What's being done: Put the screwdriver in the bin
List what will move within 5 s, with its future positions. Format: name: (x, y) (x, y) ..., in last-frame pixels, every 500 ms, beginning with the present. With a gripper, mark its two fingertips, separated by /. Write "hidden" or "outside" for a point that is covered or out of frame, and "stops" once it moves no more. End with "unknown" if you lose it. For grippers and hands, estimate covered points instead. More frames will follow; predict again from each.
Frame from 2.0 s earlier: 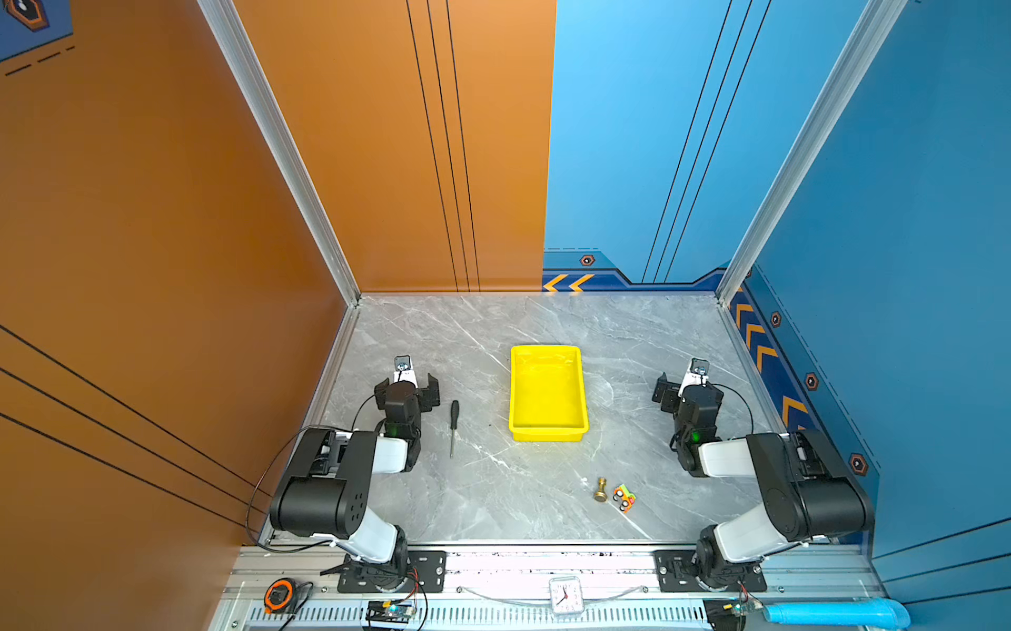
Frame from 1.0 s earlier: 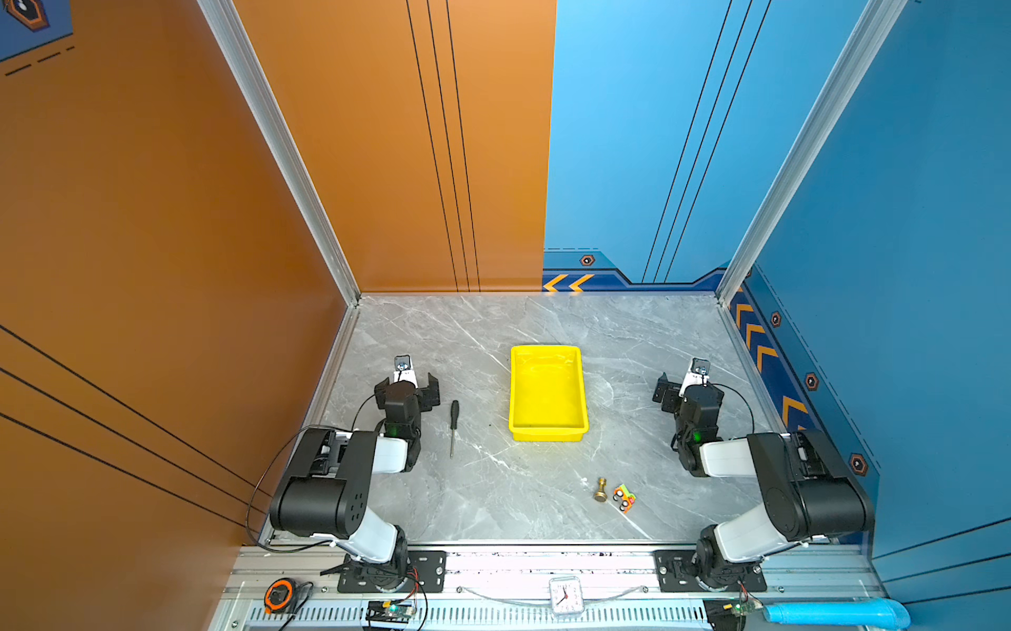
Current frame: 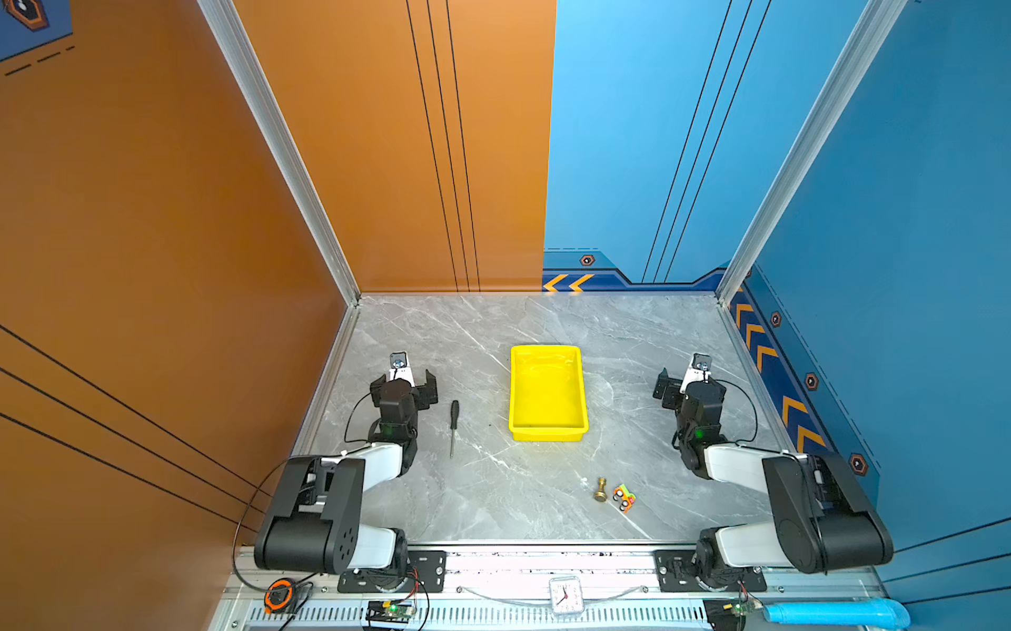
black-handled screwdriver: (453, 424) (453, 424) (453, 424) (453, 424) (453, 424) (453, 424) (455, 424) (461, 424) (461, 423) (460, 404) (473, 374)
robot's left gripper: (387, 377)/(426, 373) (382, 385)/(423, 375) (402, 410)/(442, 398) (412, 423)/(452, 413) (426, 424)/(465, 416) (441, 415)/(474, 409) (451, 416)/(472, 413) (459, 412)/(468, 411) (459, 409)/(465, 408) (458, 388)/(464, 387) (466, 353)/(473, 352)
robot's right gripper: (665, 371)/(706, 379) (659, 369)/(703, 377) (635, 376)/(678, 383) (575, 402)/(614, 386) (540, 434)/(572, 405) (521, 460)/(544, 420) (507, 458)/(530, 417) (508, 453)/(531, 414) (510, 447)/(535, 409) (518, 427)/(547, 394) (524, 413)/(555, 382)

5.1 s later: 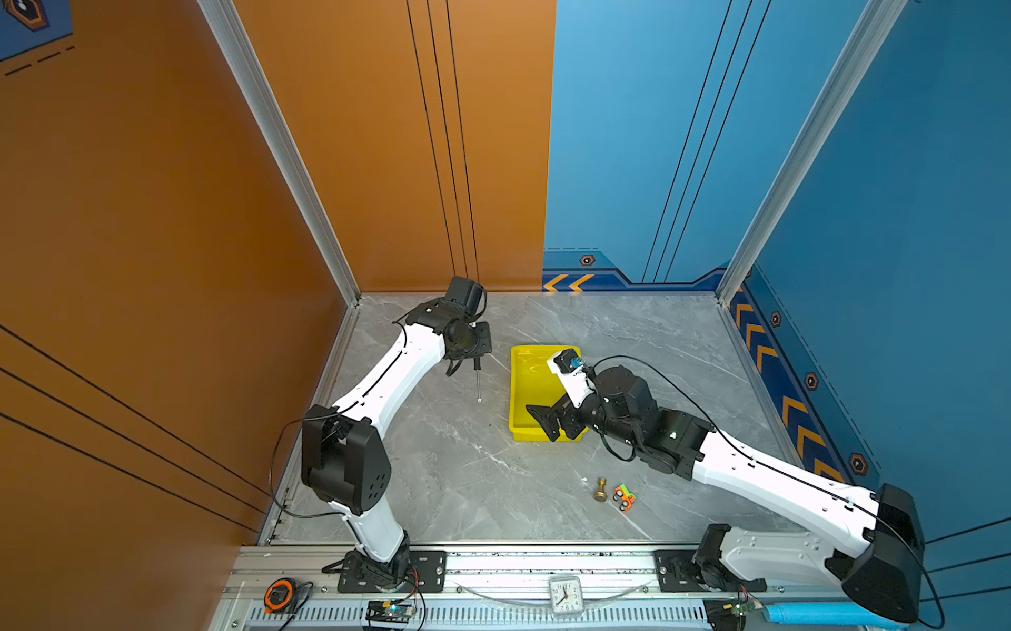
black-handled screwdriver: (477, 366) (521, 365) (547, 372) (549, 379) (547, 387) stops
robot's left gripper: (475, 348)/(481, 347) (516, 340)/(522, 339) (548, 358)/(554, 357) (549, 365)/(555, 364) (544, 372)/(550, 371) (544, 380)/(549, 380) (543, 382)/(550, 382) (534, 381)/(555, 379) (515, 356)/(555, 360) (444, 368)/(487, 374) (386, 390)/(429, 384)
robot's right gripper: (528, 407)/(560, 377) (543, 398)/(577, 373) (562, 398)/(597, 376) (568, 401)/(604, 380) (569, 402)/(605, 382) (572, 404)/(608, 384) (574, 403)/(610, 383) (578, 403)/(614, 383) (588, 390)/(627, 377) (609, 372)/(651, 368) (646, 381)/(690, 382)

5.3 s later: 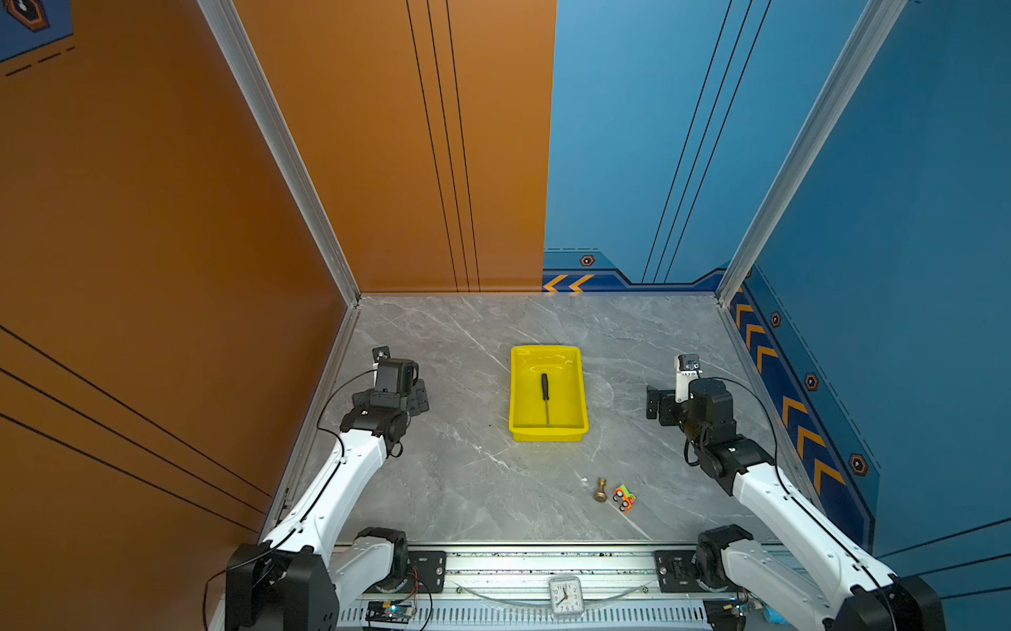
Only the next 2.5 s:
robot's left gripper: (369, 401)/(412, 391) (360, 422)/(403, 412) (371, 415)/(411, 406) (380, 391)/(419, 383) (386, 388)/(424, 382) (389, 386)/(427, 381)

